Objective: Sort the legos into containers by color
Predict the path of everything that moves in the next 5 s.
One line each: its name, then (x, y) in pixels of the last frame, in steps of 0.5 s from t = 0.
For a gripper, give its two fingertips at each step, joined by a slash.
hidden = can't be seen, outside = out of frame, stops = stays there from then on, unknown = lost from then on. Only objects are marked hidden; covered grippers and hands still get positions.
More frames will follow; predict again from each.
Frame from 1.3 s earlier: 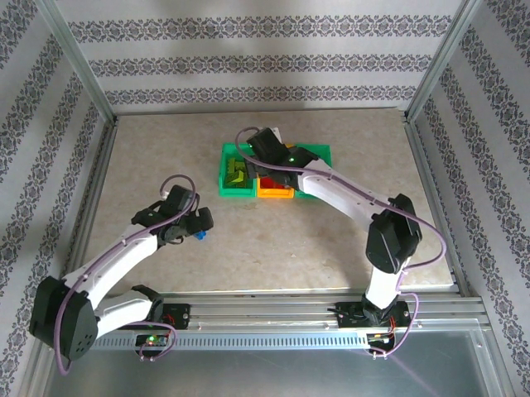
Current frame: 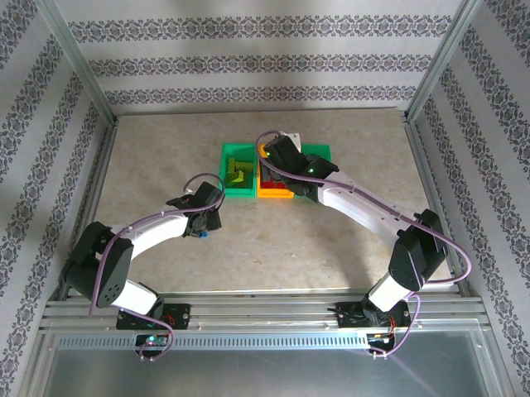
small blue lego brick: (202, 234) (203, 235) hidden hidden hidden hidden hidden hidden (312, 175) stops
robot's left gripper: (195, 225)/(213, 221) (194, 228)/(209, 225) (196, 231)/(206, 230) (204, 215)/(213, 214) (252, 178)/(261, 179) (305, 167)/(314, 170) (312, 177)/(320, 180) (306, 174)/(318, 180) (296, 160)/(309, 166) (201, 165)/(230, 164) (128, 198)/(159, 185)
robot's right gripper: (269, 165)/(301, 163) (269, 165)/(301, 163) (269, 165)/(301, 163) (279, 166)/(311, 165) (310, 167)/(345, 171) (335, 165)/(371, 173) (337, 166)/(372, 175) (335, 166)/(370, 175) (336, 166)/(371, 174) (332, 165)/(366, 174) (333, 164)/(365, 174)

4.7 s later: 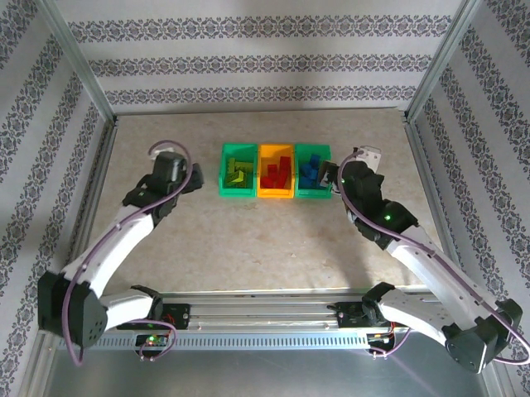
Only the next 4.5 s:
robot's left gripper: (163, 179)/(194, 171) (120, 205)/(150, 191) (120, 202)/(149, 189) (126, 195)/(154, 186) (136, 187)/(165, 184) (136, 183)/(166, 180) (139, 187)/(168, 184) (158, 185)/(185, 185) stops
robot's right gripper: (330, 164)/(363, 173) (339, 164)/(370, 175) (355, 171)/(384, 182) (346, 170)/(376, 173) (348, 173)/(379, 176) (342, 183)/(372, 183) stops

